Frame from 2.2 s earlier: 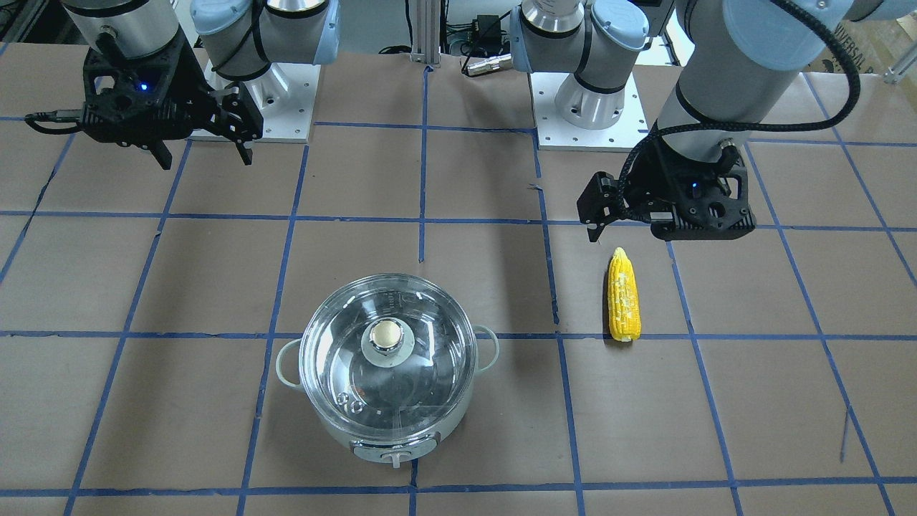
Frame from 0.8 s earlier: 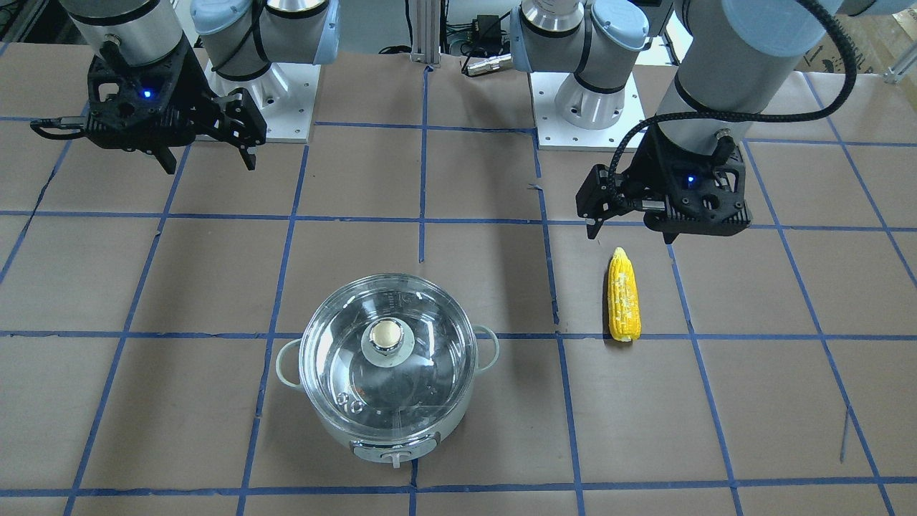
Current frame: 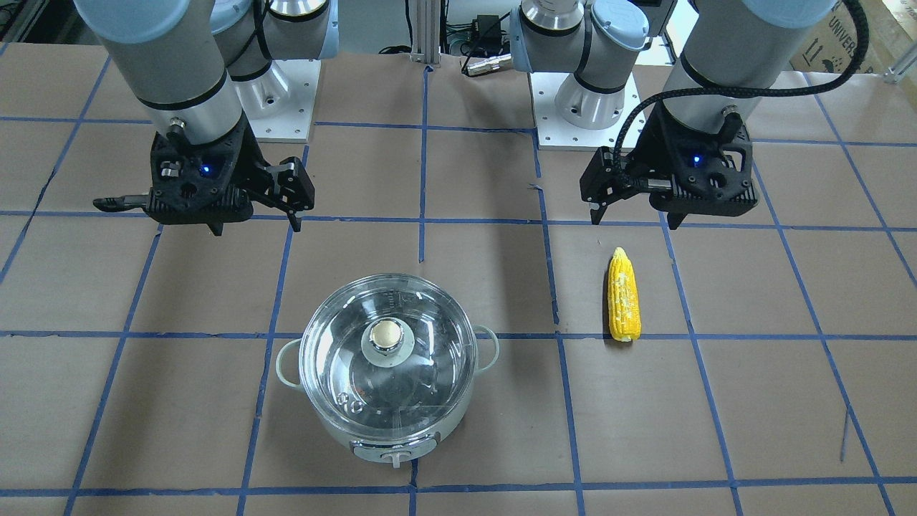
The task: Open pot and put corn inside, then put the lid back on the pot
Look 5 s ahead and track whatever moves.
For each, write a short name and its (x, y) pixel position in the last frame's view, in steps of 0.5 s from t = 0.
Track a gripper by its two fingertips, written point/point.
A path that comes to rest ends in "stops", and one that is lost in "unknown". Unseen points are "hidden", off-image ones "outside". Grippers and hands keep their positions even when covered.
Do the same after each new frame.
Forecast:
glass pot lid: (388, 353) (388, 353) (388, 353) (388, 353) (388, 353) (388, 353) (388, 353) (385, 351) (343, 331) (300, 311) (245, 264)
robot's right gripper: (296, 229)/(225, 232) (343, 261)/(272, 263) (384, 291)/(316, 292) (403, 317)/(338, 317) (410, 336)/(345, 337) (417, 342)/(353, 341) (407, 344)/(363, 344) (404, 346)/(369, 346) (398, 343)/(361, 343) (321, 302)/(279, 303) (228, 250)/(182, 248)

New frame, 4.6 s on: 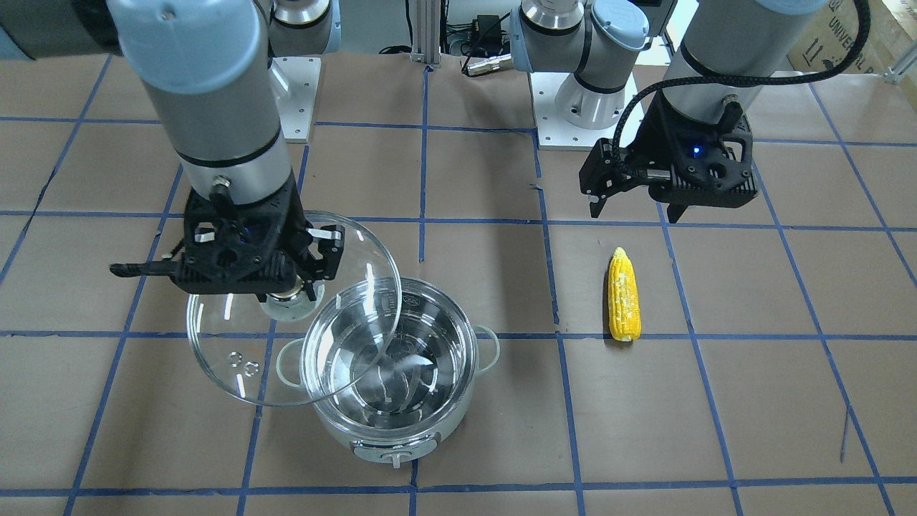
glass pot lid: (294, 308) (236, 256) (179, 204) (151, 176) (152, 174) (154, 171) (160, 169) (175, 170) (171, 178) (168, 190) (167, 196)
robot's left gripper: (666, 219)/(596, 214) (683, 235)/(616, 226) (675, 257)/(617, 248) (659, 267)/(606, 259) (656, 267)/(607, 259) (647, 283)/(600, 275) (649, 292)/(602, 283) (651, 295)/(603, 286) (649, 296)/(602, 287) (641, 299)/(598, 291) (633, 302)/(617, 299)
robot's right gripper: (309, 295)/(266, 296) (212, 241)/(166, 237) (165, 186)/(118, 180) (163, 157)/(116, 151) (165, 159)/(118, 153) (165, 157)/(118, 151) (177, 155)/(132, 150) (187, 156)/(143, 152) (184, 163)/(140, 160) (179, 179)/(134, 175) (181, 181)/(136, 177)

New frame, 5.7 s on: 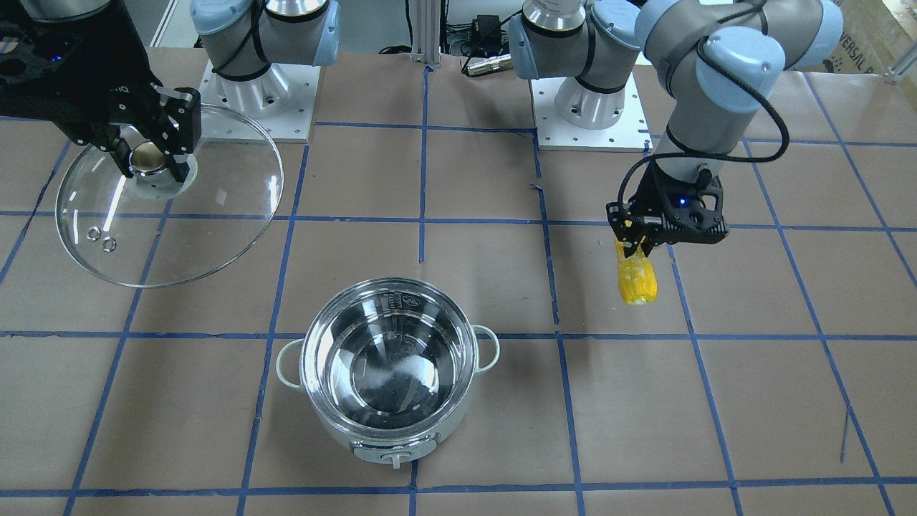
glass pot lid: (170, 196) (174, 196) (175, 197) (176, 198) (177, 198) (179, 198) (182, 198) (228, 226) (292, 265) (356, 305) (380, 324)
yellow corn cob: (633, 258) (571, 223) (501, 261) (431, 307) (405, 338) (392, 361) (407, 366) stops
robot's left gripper: (639, 257)/(627, 257) (580, 222)/(570, 222) (518, 236)/(507, 236) (435, 298)/(423, 298) (397, 345)/(385, 345) (423, 349)/(373, 347) (502, 373)/(434, 364) (649, 336)/(578, 325) (685, 266)/(615, 257) (691, 235)/(621, 228) (694, 229)/(623, 221)
robot's right gripper: (183, 180)/(138, 176) (187, 181)/(143, 177) (188, 182)/(144, 178) (189, 182)/(145, 178) (190, 183)/(146, 179) (190, 182)/(146, 179) (193, 182)/(149, 178) (256, 219)/(215, 215) (347, 263)/(308, 260) (377, 296)/(340, 293) (392, 311)/(357, 308)

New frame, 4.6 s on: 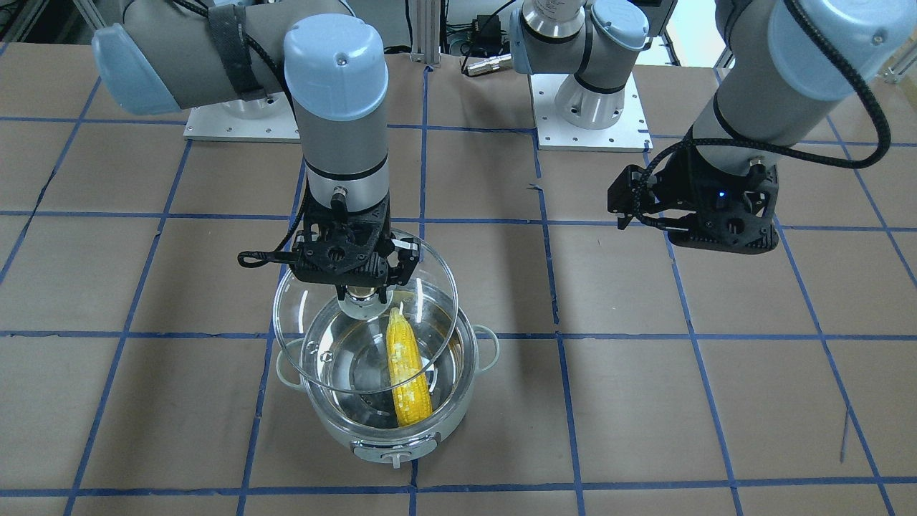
glass pot lid: (365, 311) (382, 327) (388, 332) (391, 336) (392, 339) (393, 342) (393, 346) (393, 349) stops
robot's left gripper: (693, 233)/(623, 226) (694, 229)/(623, 221) (689, 228)/(618, 220) (671, 219)/(603, 211) (665, 237)/(598, 230) (659, 238)/(593, 229) (658, 238)/(592, 230) (659, 238)/(593, 230) (668, 237)/(601, 231) stops
robot's right gripper: (379, 298)/(343, 296) (395, 313)/(360, 311) (404, 321)/(369, 319) (405, 324)/(371, 323) (409, 332)/(375, 330) (417, 339)/(382, 338) (414, 341)/(379, 340) (410, 343)/(375, 342) (407, 346)/(372, 345) stops

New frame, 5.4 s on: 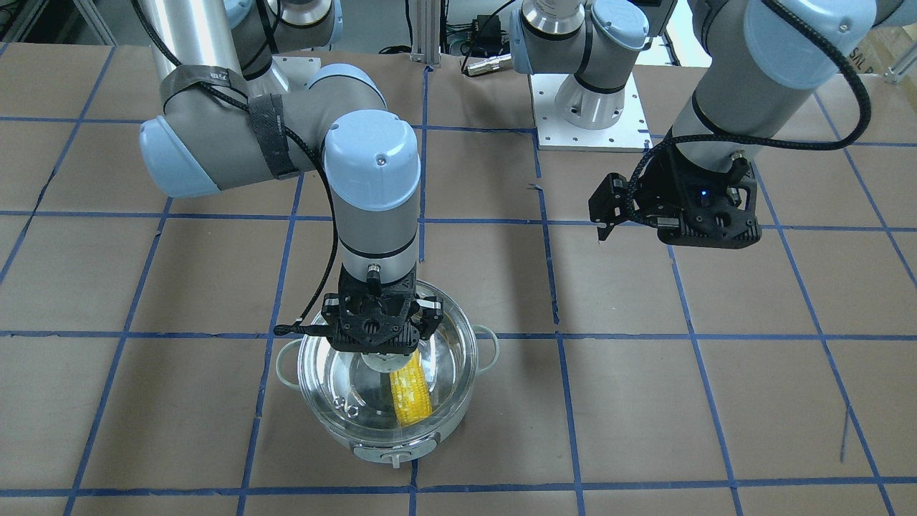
robot's right gripper: (402, 351)/(367, 349) (402, 349)/(367, 348) (402, 348)/(368, 347) (402, 345)/(368, 343) (403, 345)/(368, 343) (411, 343)/(359, 341) (398, 343)/(331, 341) (316, 310)/(238, 309) (227, 245)/(143, 250) (232, 213)/(155, 216) (238, 179)/(163, 181)

